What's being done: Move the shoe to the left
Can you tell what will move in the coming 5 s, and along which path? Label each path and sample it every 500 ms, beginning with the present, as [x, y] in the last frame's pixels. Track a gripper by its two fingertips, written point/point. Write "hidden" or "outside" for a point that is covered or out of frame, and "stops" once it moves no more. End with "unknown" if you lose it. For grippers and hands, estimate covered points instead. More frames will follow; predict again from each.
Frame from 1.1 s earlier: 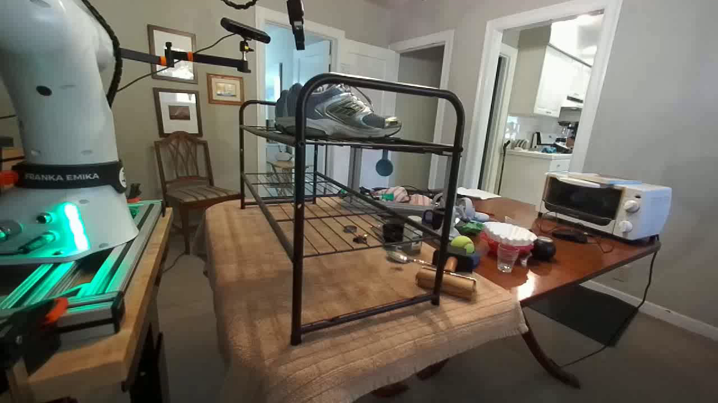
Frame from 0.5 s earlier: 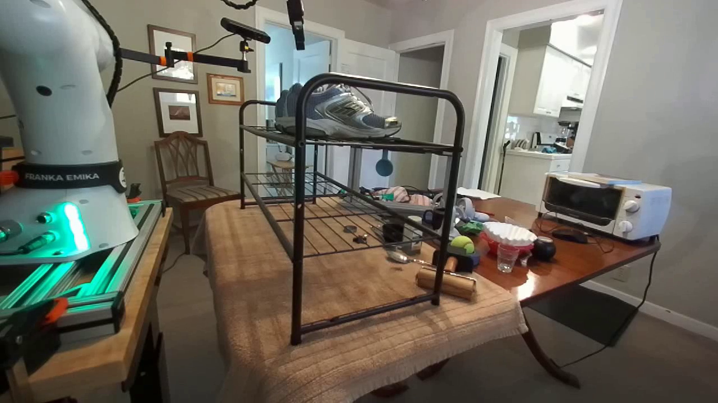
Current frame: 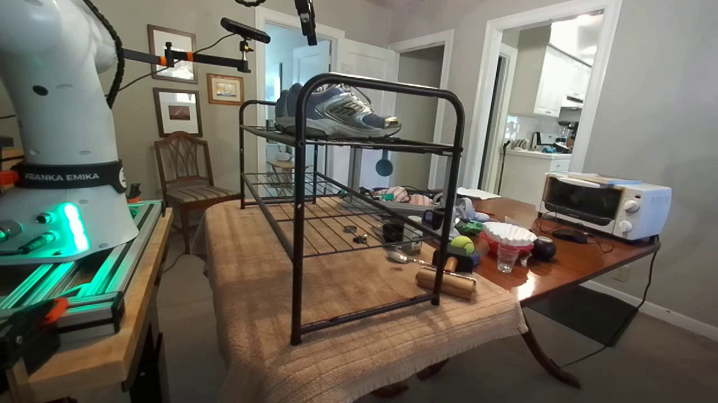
gripper: [310, 36]/[313, 46] [326, 35]/[320, 45] [333, 57]/[323, 64] [331, 76]/[326, 83] [326, 78]/[323, 86] [315, 71]/[314, 82] [316, 73]/[314, 84] [328, 82]/[324, 90] [329, 90]/[320, 97] [336, 101]/[325, 106] [335, 102]/[330, 105]

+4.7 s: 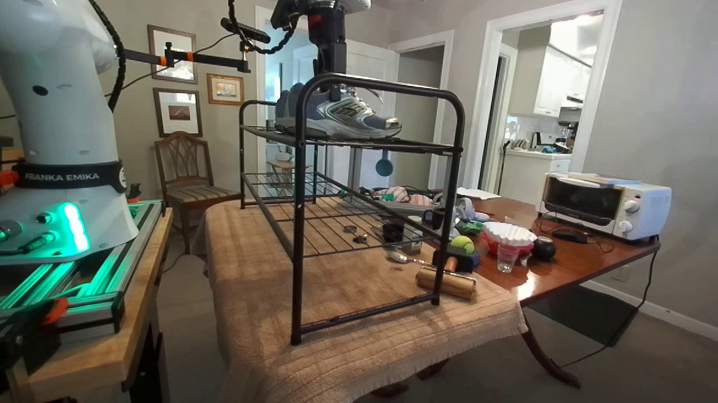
blue and silver sneaker: [339, 115] [340, 107] [346, 79] [349, 55] [341, 57] [327, 69] [317, 78] [307, 88] [306, 92] [301, 107] [298, 114]
gripper: [336, 101]/[327, 106] [335, 100]/[331, 102] [342, 69]/[337, 72] [347, 35]/[342, 39] [341, 47]/[336, 50] [327, 58]/[323, 60] [314, 69]/[311, 71] [306, 78]/[303, 80] [303, 84]/[300, 84] [307, 88]/[301, 89] [310, 82]/[298, 83]

